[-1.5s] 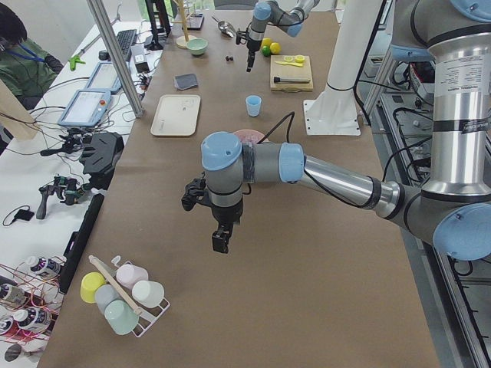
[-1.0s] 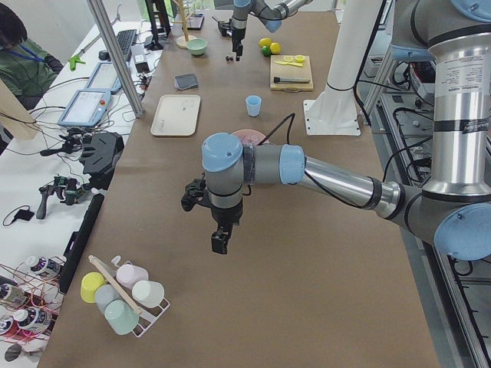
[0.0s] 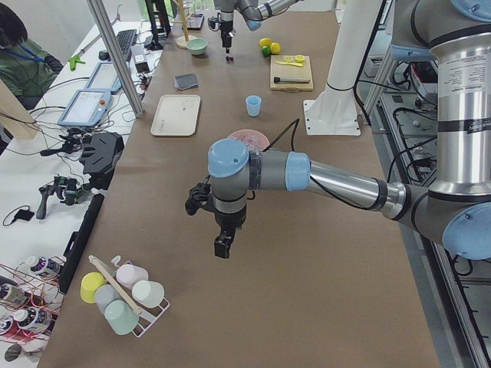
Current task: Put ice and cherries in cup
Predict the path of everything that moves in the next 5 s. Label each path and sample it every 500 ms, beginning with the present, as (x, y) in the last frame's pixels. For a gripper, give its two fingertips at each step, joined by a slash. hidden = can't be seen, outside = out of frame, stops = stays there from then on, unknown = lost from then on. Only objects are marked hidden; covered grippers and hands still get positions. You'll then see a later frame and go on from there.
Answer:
dark cherries: (229, 58) (229, 58) (229, 58) (229, 58) (228, 58) (227, 59) (227, 68) (233, 79) (238, 84) (243, 89) (248, 93)
robot's right gripper: (228, 54)/(225, 48) (230, 53)/(227, 48) (231, 56)/(230, 54) (232, 56)/(231, 54) (232, 56)/(232, 55) (230, 56)/(230, 56) (230, 65)/(230, 65) (236, 78)/(236, 78) (244, 80)/(244, 80) (248, 86)/(248, 86) (251, 90)/(251, 90)

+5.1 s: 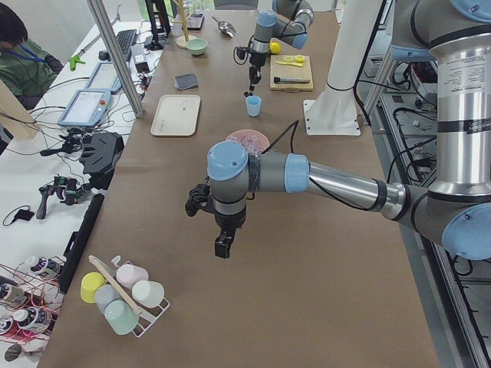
robot's left gripper: (226, 255)/(238, 229) (226, 255)/(238, 230) (227, 256)/(238, 230) (231, 267)/(241, 239) (234, 277)/(242, 249) (231, 282)/(239, 254) (231, 282)/(239, 253) (231, 279)/(239, 251) stops
robot's right gripper: (252, 91)/(252, 91) (257, 96)/(256, 93) (262, 95)/(258, 88) (244, 71)/(241, 65) (235, 46)/(230, 40) (235, 19)/(228, 12) (251, 2)/outside (256, 3)/outside outside outside (254, 3)/outside

